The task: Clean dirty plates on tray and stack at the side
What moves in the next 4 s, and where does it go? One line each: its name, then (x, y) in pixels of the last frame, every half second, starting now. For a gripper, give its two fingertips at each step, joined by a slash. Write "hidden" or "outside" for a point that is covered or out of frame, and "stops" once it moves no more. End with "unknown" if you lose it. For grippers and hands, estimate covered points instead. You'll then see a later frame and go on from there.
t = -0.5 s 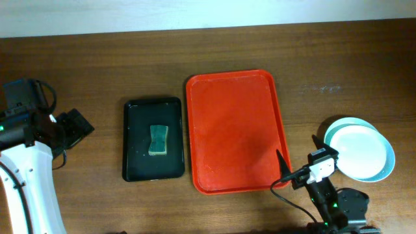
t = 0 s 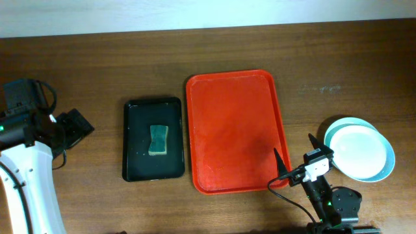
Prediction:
robot's left gripper: (52, 155)/(84, 130) (52, 156)/(84, 130) (76, 144)/(109, 126) (86, 145)/(123, 140) (102, 152)/(136, 147) stops

